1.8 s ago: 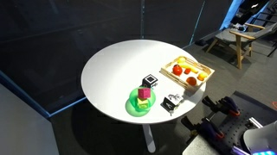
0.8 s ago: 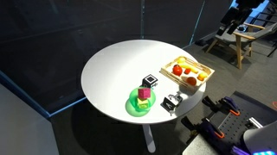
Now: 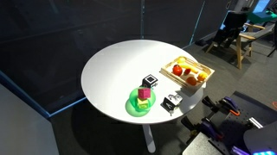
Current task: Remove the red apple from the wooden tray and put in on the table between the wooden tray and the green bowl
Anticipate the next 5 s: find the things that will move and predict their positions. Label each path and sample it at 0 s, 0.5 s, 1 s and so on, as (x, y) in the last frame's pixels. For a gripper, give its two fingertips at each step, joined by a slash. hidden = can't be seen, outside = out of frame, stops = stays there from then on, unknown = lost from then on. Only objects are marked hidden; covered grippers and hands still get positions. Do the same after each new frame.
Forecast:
gripper: (226, 48)/(215, 51) (222, 50)/(211, 54) (218, 53)/(207, 57) (217, 54)/(207, 57) (213, 55)/(203, 59) (203, 58)/(193, 62) (191, 57)/(182, 61) (183, 60)/(175, 63) (179, 61)/(171, 65) stops

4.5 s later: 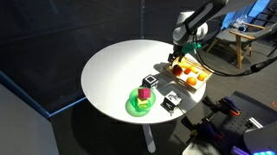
red apple: (177, 71) (177, 71) (177, 71) (177, 71) (177, 71) (177, 71) (177, 71) (178, 70) (177, 67) (175, 64) (171, 64)
gripper: (180, 62)/(171, 66) (181, 62)/(172, 66) (182, 64)/(173, 67) (183, 65)/(175, 68) (184, 66)/(176, 69) (184, 66)/(175, 70) (182, 68)/(176, 71) (183, 67)/(176, 71) (183, 64)/(176, 67) (180, 60)/(173, 63) (175, 60)/(169, 64)

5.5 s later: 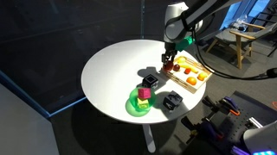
red apple: (168, 66) (168, 69) (167, 72) (166, 75) (165, 76) (165, 77) (165, 79) stops
gripper: (172, 61)/(166, 66) (171, 64)/(165, 69) (171, 67)/(165, 72) (170, 70)/(164, 75) (169, 71)/(163, 76) (169, 73)/(163, 78) (170, 73)/(162, 78) (170, 72)/(162, 78) (171, 68)/(163, 74) (172, 64)/(164, 69) (171, 58)/(162, 63)

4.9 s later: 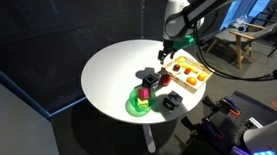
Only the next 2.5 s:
gripper: (171, 59)/(162, 64) (172, 54)/(163, 59) (176, 52)/(166, 57) (179, 50)/(169, 55) (182, 46)/(172, 51) (185, 42)/(175, 48)

